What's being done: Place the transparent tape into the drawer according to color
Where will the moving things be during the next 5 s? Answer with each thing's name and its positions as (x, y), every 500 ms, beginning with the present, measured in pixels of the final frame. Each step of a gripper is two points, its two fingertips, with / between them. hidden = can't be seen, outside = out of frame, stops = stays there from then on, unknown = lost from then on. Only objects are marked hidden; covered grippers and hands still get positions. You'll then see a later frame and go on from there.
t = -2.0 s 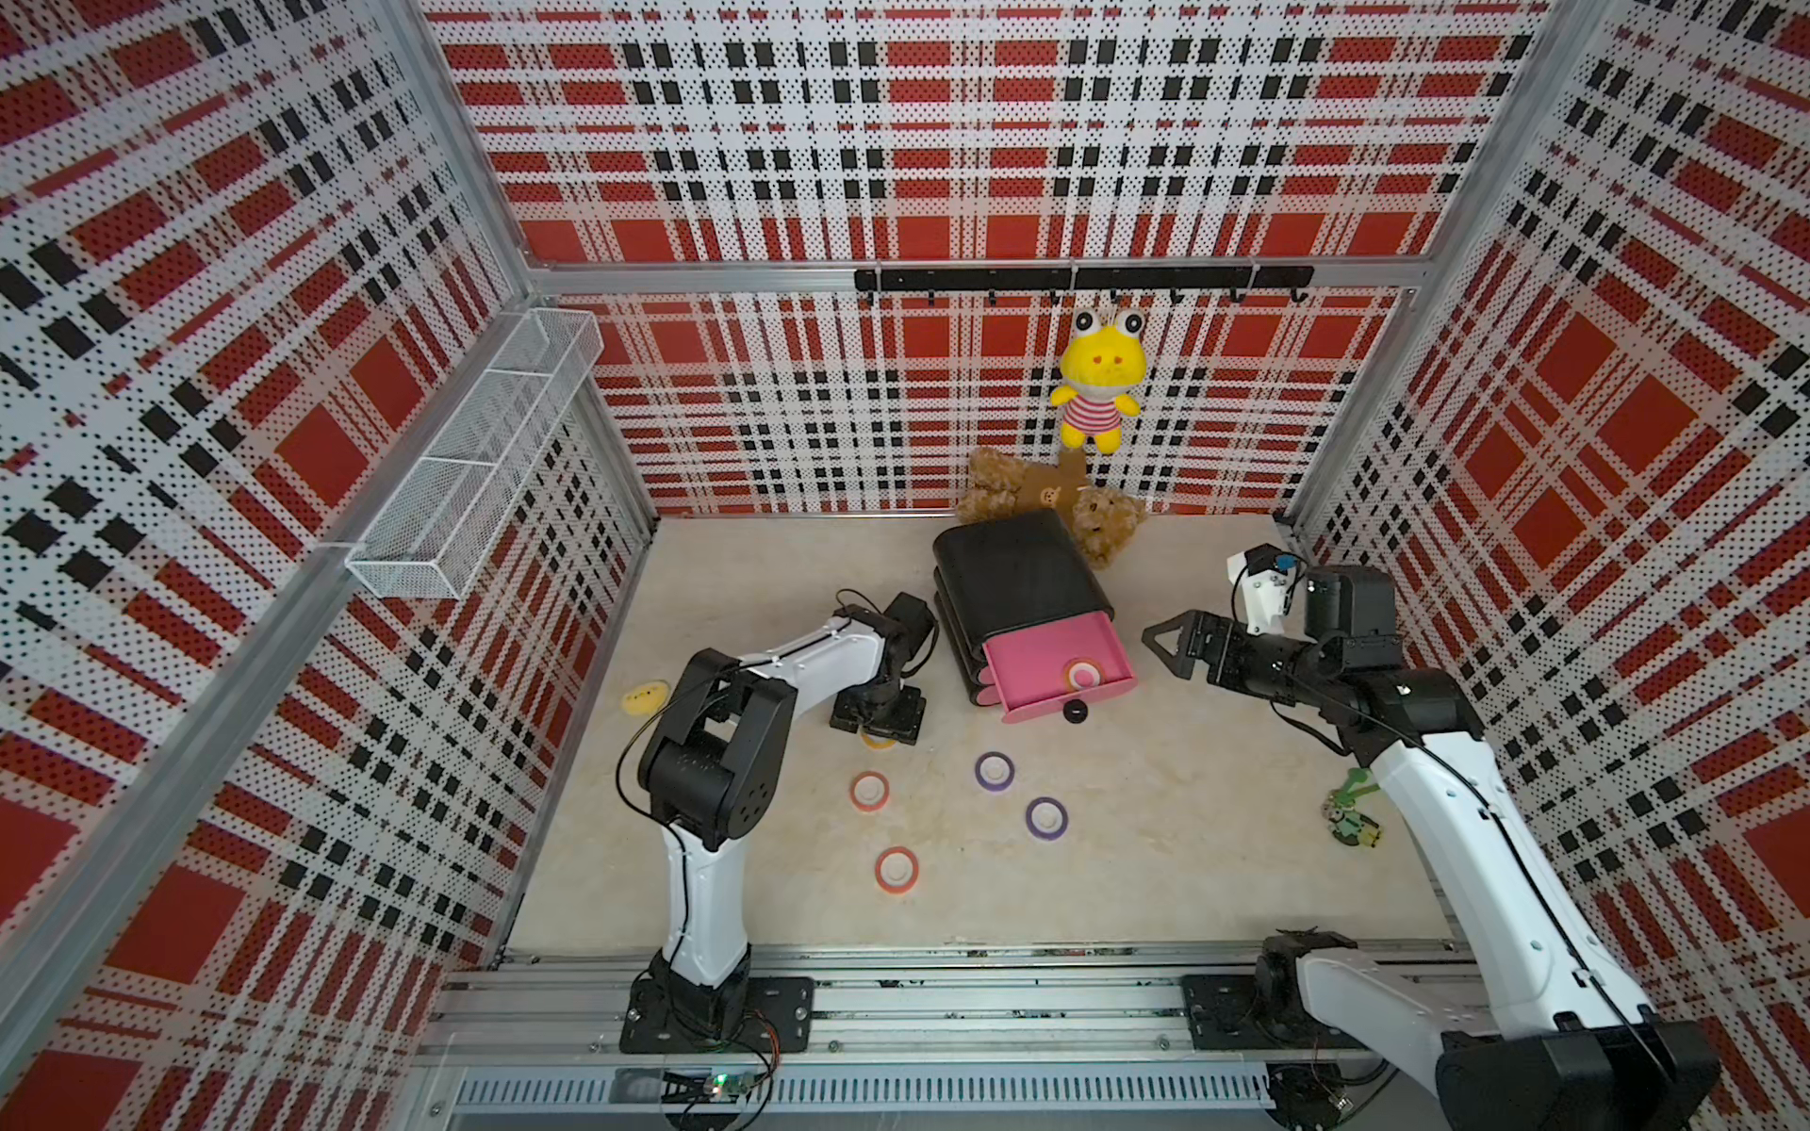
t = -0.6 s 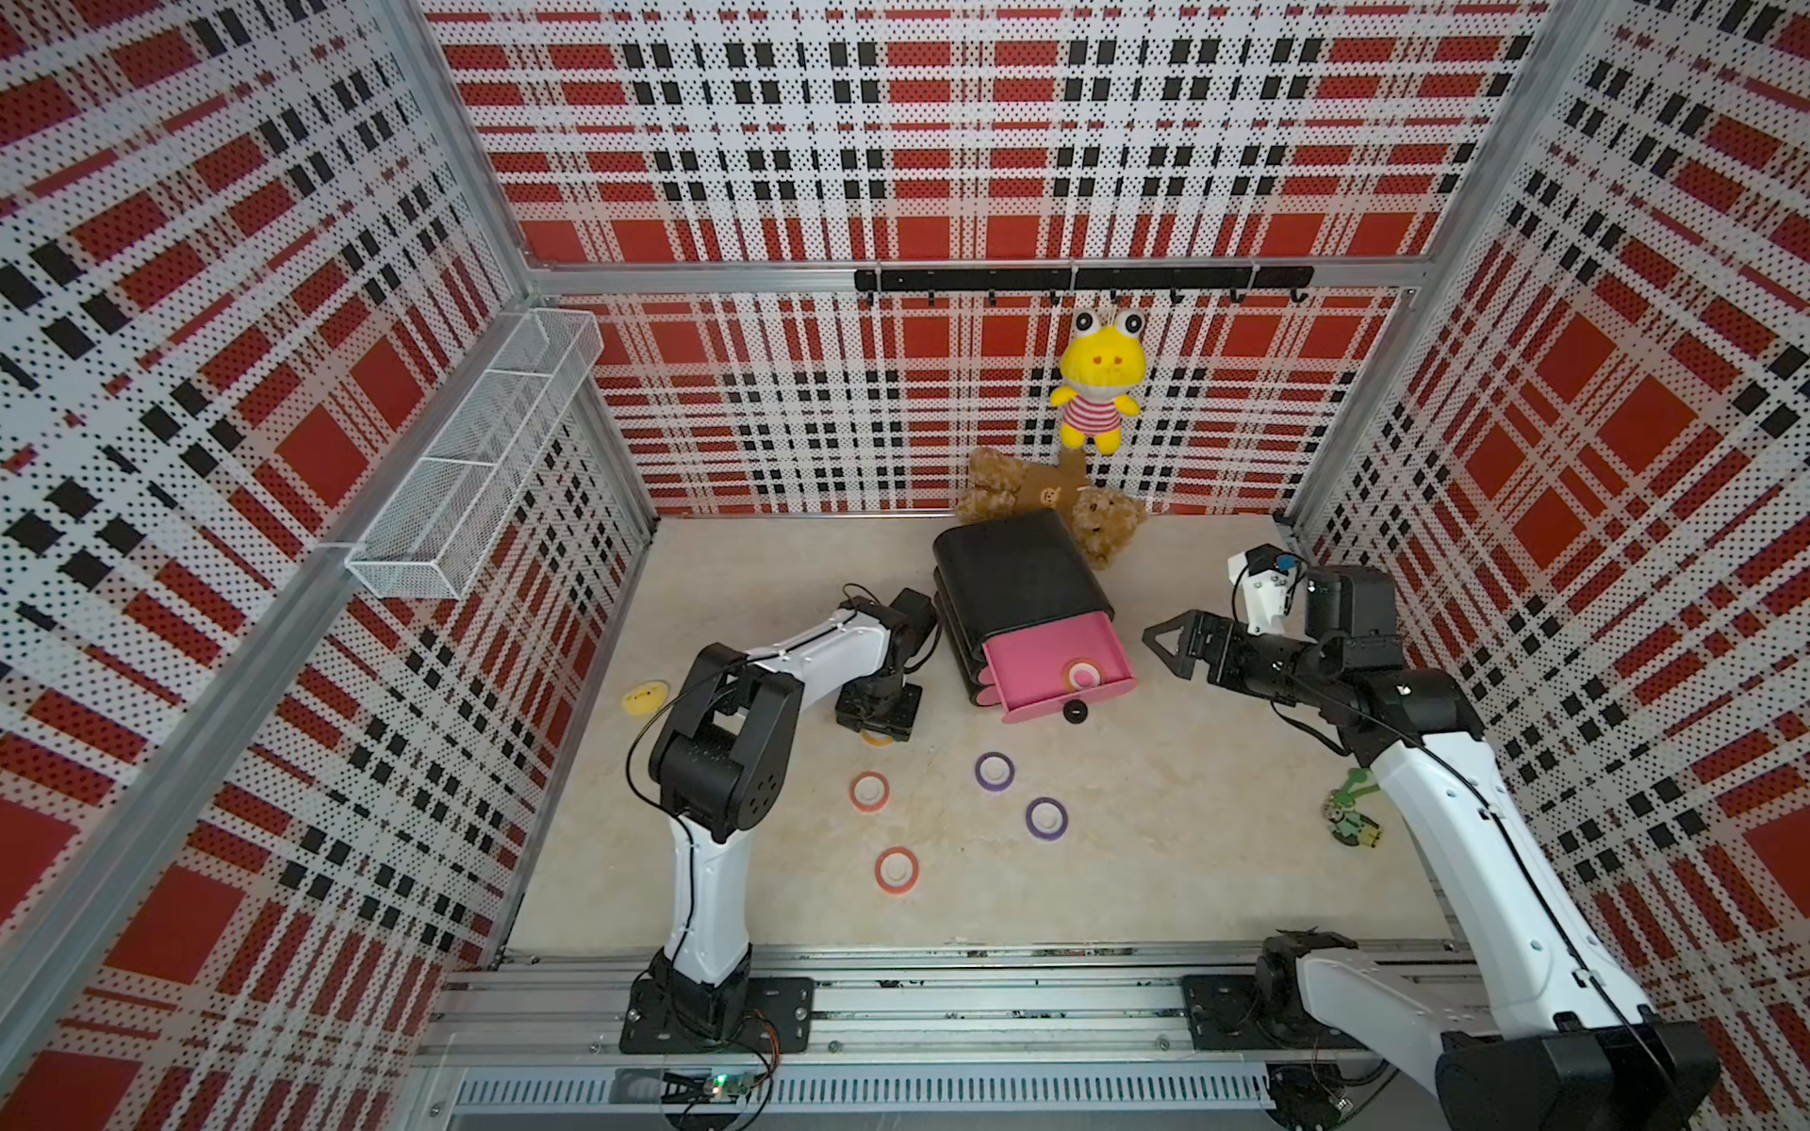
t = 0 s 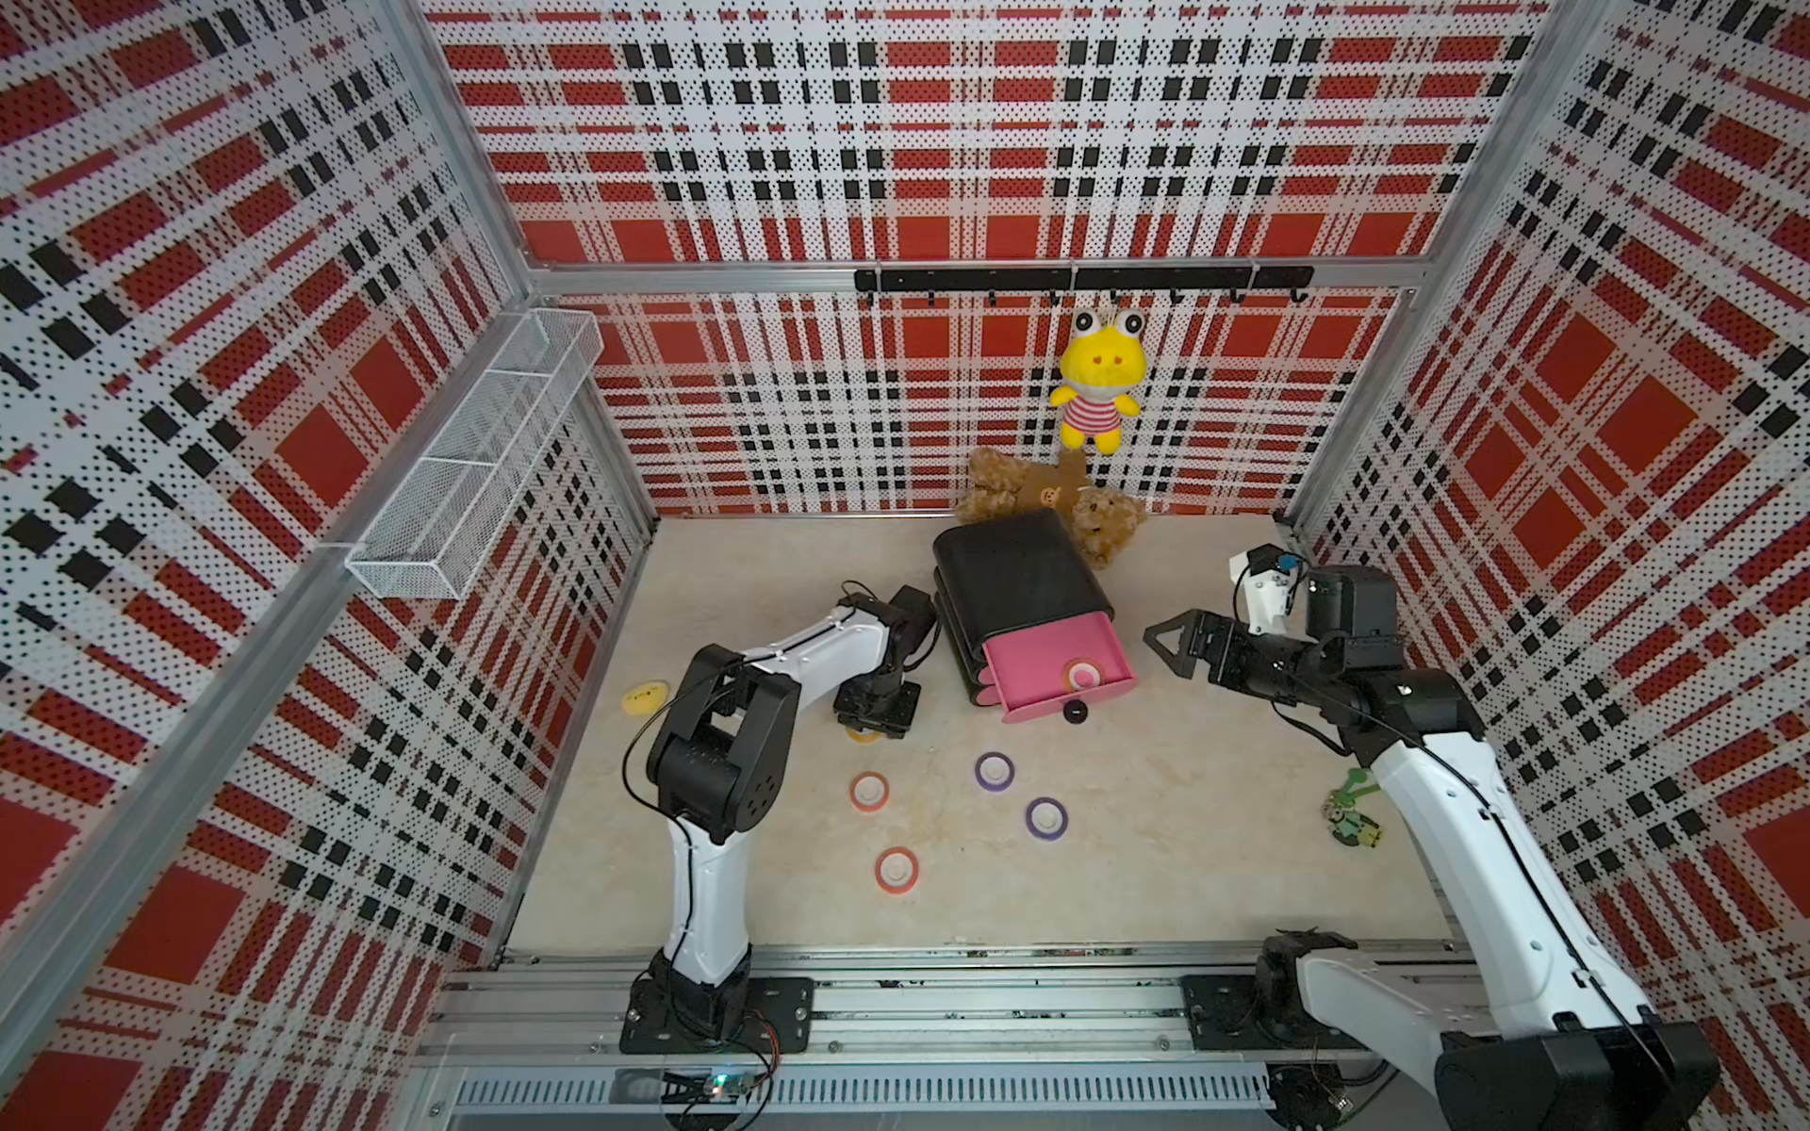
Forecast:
yellow tape ring: (863, 724) (865, 724) (868, 722) (874, 708) (882, 693) hidden hidden hidden (1033, 684) stops
robot's left gripper: (859, 727)/(891, 735) (871, 725)/(892, 731) (877, 727)/(889, 730) (879, 714)/(891, 718) (897, 689)/(910, 692) (944, 666)/(958, 669) (1005, 641)/(1019, 644) (1036, 661)/(1050, 666) (1022, 646)/(1075, 662) (973, 587)/(1032, 592) (942, 605)/(991, 599)
robot's right gripper: (1148, 634)/(1202, 651) (1151, 633)/(1205, 650) (1152, 632)/(1206, 650) (1152, 632)/(1206, 650) (1153, 632)/(1206, 650) (1155, 632)/(1208, 649) (1157, 632)/(1211, 648) (1158, 636)/(1212, 653) (1158, 637)/(1212, 653) (1112, 686)/(1166, 691) (1077, 718)/(1134, 710)

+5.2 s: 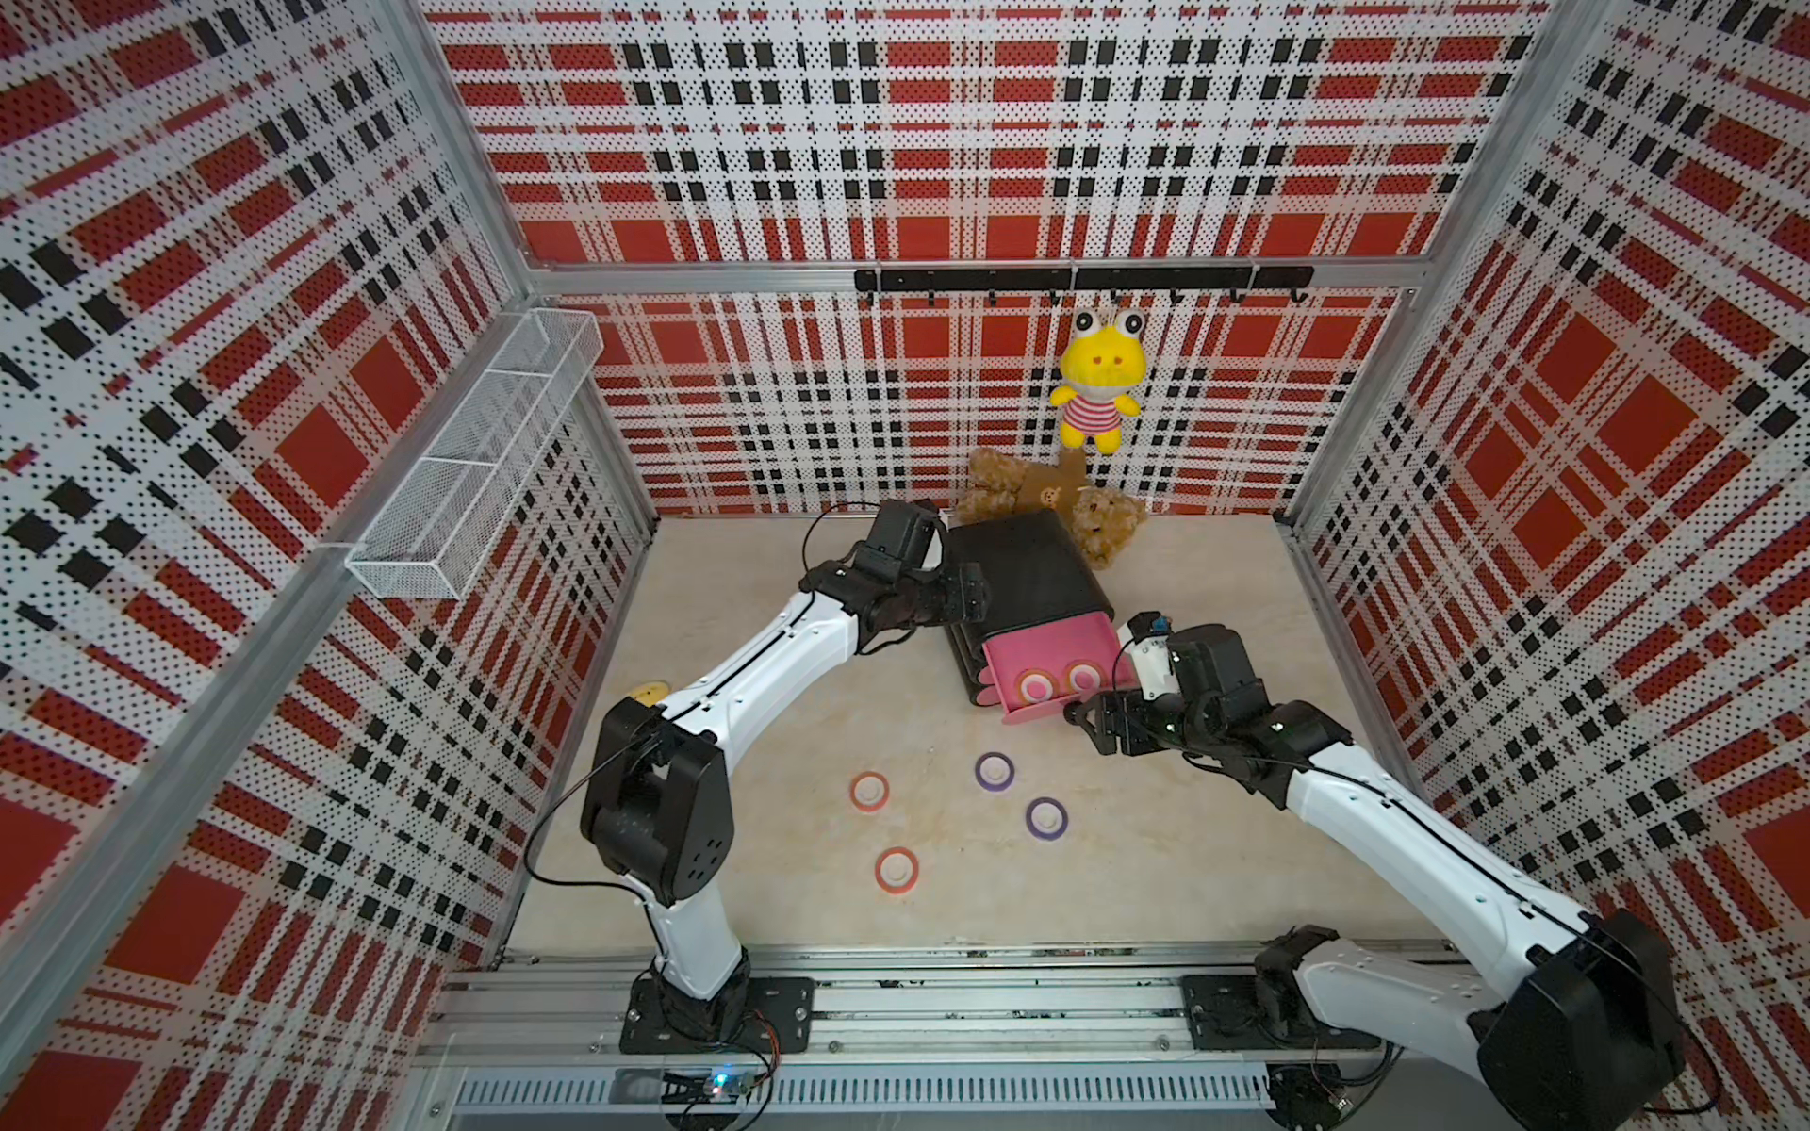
pink drawer with black knob: (1055, 664) (1055, 664) (1055, 664) (1052, 656) (1047, 641) (1038, 623) (1033, 611) stops
robot's right gripper: (1075, 717)/(1127, 709) (1063, 718)/(1098, 711) (1062, 715)/(1089, 710) (1060, 693)/(1087, 688) (1054, 679)/(1081, 674) (1042, 659)/(1069, 654) (1033, 652)/(1059, 647) (1025, 646)/(1055, 640) (1046, 648)/(1097, 637) (1051, 724)/(1107, 708) (1040, 695)/(1084, 684)

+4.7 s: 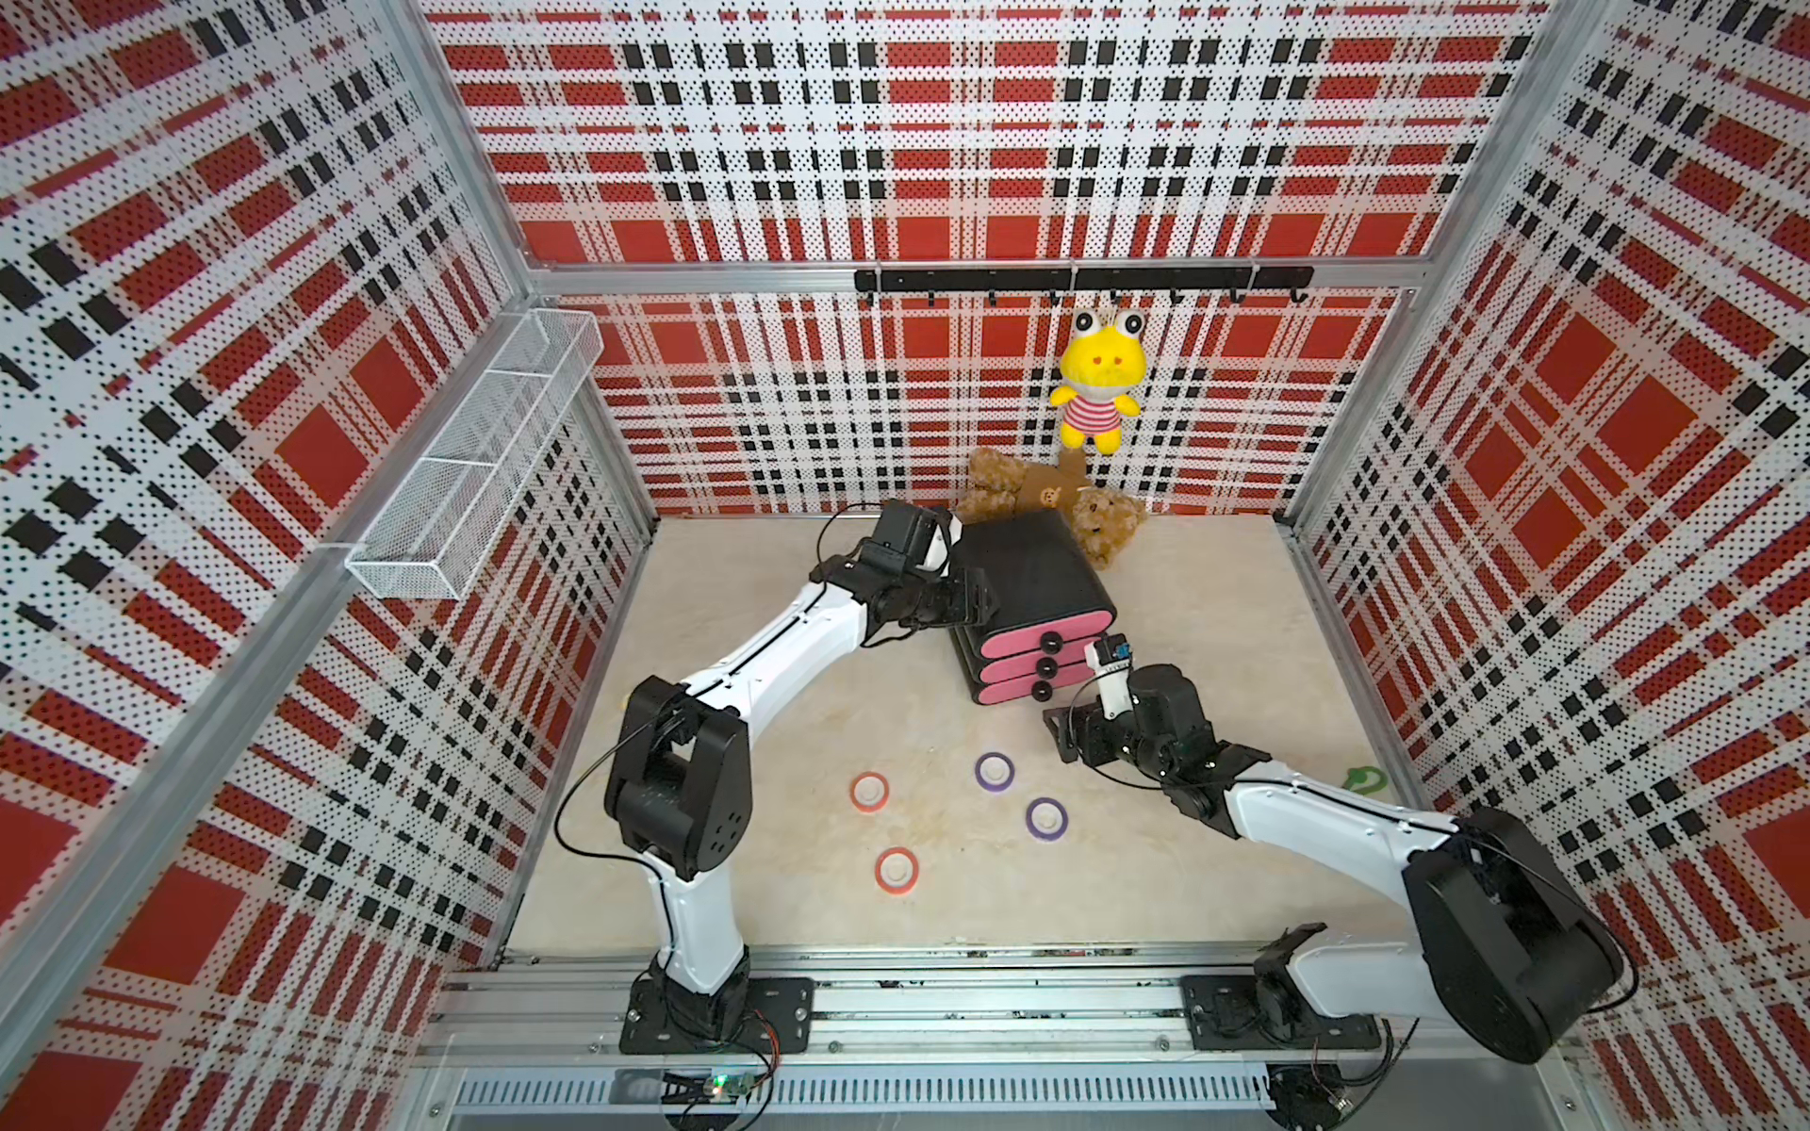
pink drawer with black knob: (1029, 633) (1029, 633) (1029, 633) (1029, 633) (1035, 647) (1049, 667) (1058, 681) stops
robot's left gripper: (959, 609)/(1000, 605) (960, 608)/(1001, 604) (960, 608)/(1001, 605) (960, 608)/(1000, 605) (960, 608)/(1000, 605) (960, 608)/(1000, 605) (960, 607)/(1000, 605) (959, 608)/(1000, 606) (952, 610)/(999, 608) (942, 609)/(993, 605) (898, 612)/(951, 603)
robot's right gripper: (1045, 715)/(1098, 700) (1036, 679)/(1077, 668) (1034, 672)/(1071, 664) (1035, 666)/(1061, 662) (1043, 680)/(1065, 676) (1061, 707)/(1082, 703) (1065, 719)/(1094, 714) (1064, 715)/(1110, 707) (1063, 728)/(1124, 713) (1044, 801)/(1102, 774) (1035, 832)/(1092, 804)

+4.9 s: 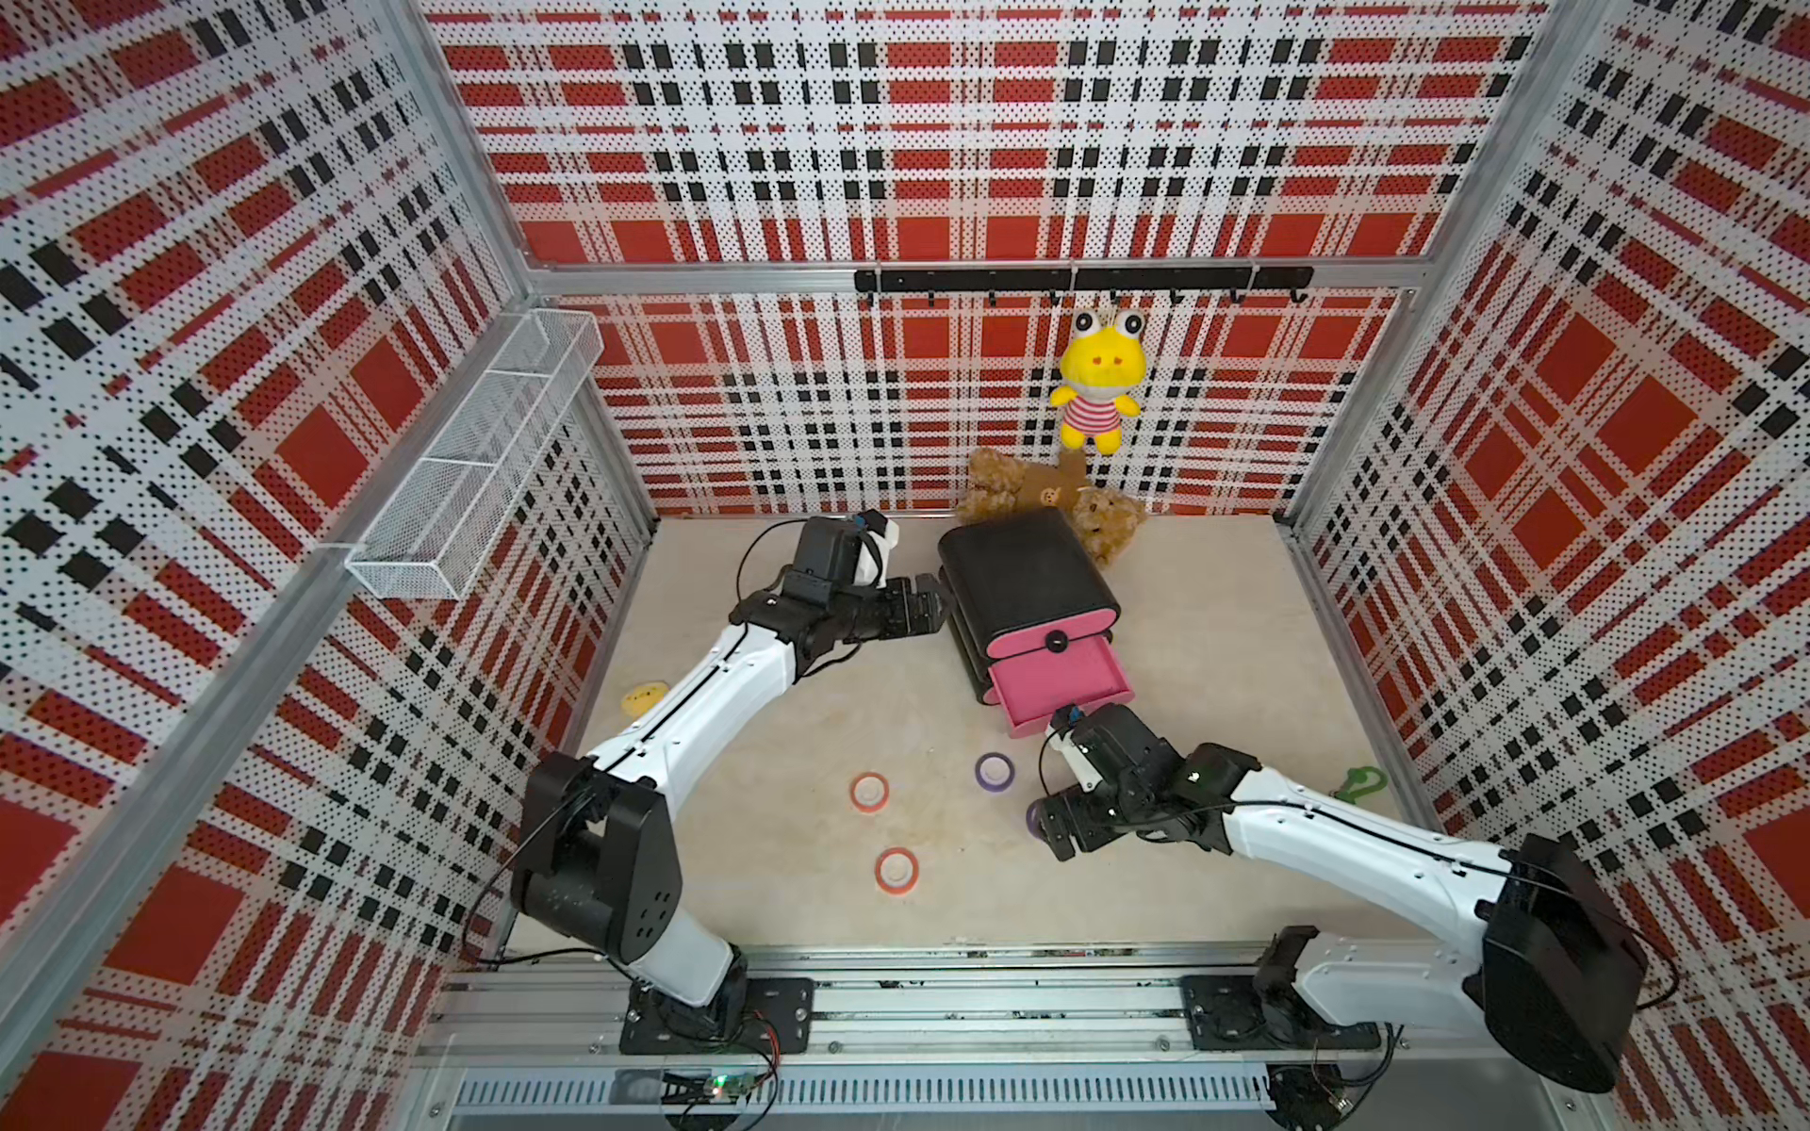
purple tape ring: (1046, 817) hidden hidden hidden hidden hidden hidden hidden hidden hidden (1063, 693)
robot's left gripper: (904, 612)/(956, 603) (892, 620)/(946, 610) (890, 621)/(944, 610) (886, 620)/(939, 608) (885, 619)/(938, 608) (885, 619)/(938, 607) (885, 618)/(938, 606) (884, 622)/(938, 611) (881, 640)/(935, 629) (882, 663)/(936, 654) (908, 704)/(968, 708)
robot's right gripper: (1036, 828)/(1095, 800) (1032, 845)/(1086, 815) (1015, 832)/(1068, 808) (1016, 831)/(1059, 812) (1018, 832)/(1056, 815) (1022, 828)/(1061, 811) (1020, 804)/(1061, 789) (1026, 751)/(1068, 737) (1055, 686)/(1097, 675) (1047, 677)/(1095, 665) (1047, 668)/(1107, 653)

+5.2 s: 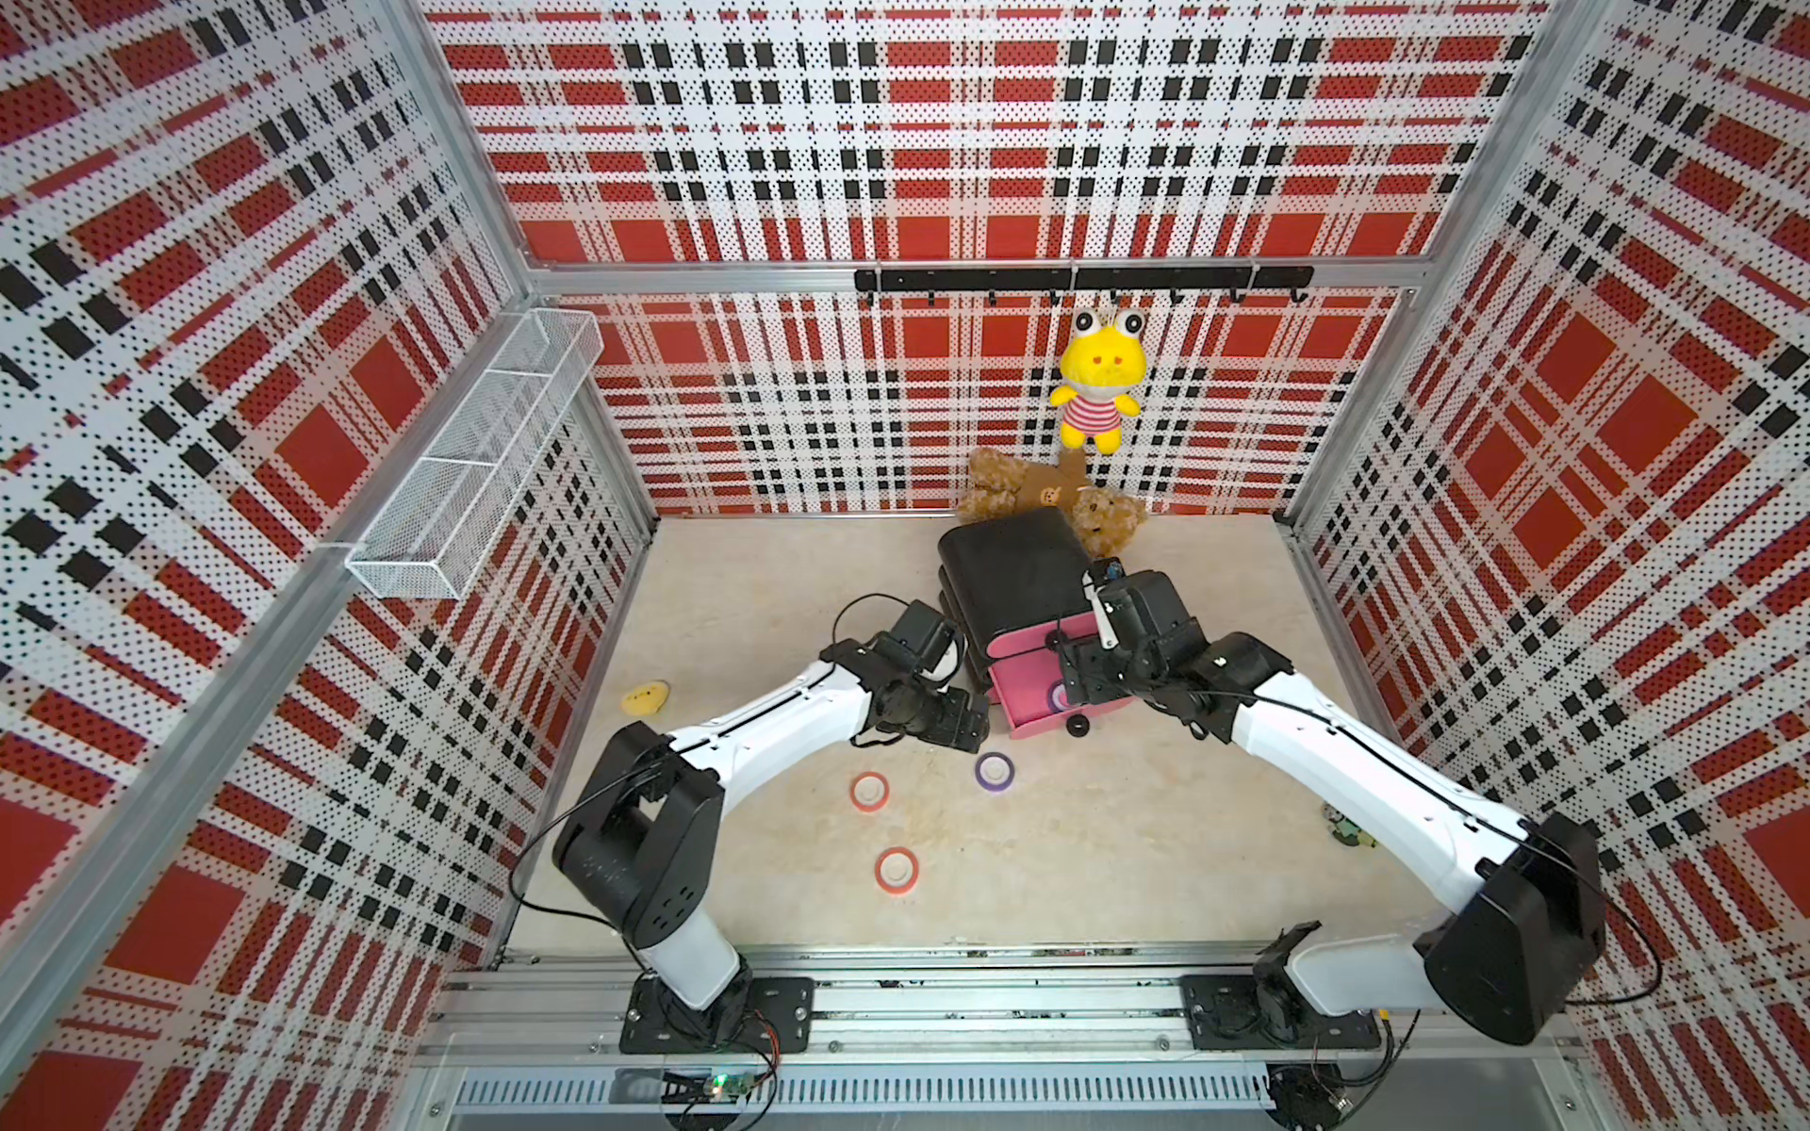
purple tape ring: (993, 769) (993, 769) (993, 769) (992, 768) (990, 766) (953, 763) (945, 763) (945, 766) (945, 738) (971, 689) (1015, 687)
robot's left gripper: (924, 721)/(987, 735) (932, 754)/(993, 771) (933, 764)/(991, 779) (930, 759)/(987, 772) (923, 757)/(977, 770) (898, 758)/(945, 769) (917, 759)/(944, 768) (926, 762)/(939, 767) (908, 743)/(921, 747) (957, 682)/(972, 685) (1002, 685)/(1016, 688)
robot's right gripper: (1062, 662)/(1127, 648) (1105, 669)/(1174, 659) (1121, 669)/(1192, 661) stops

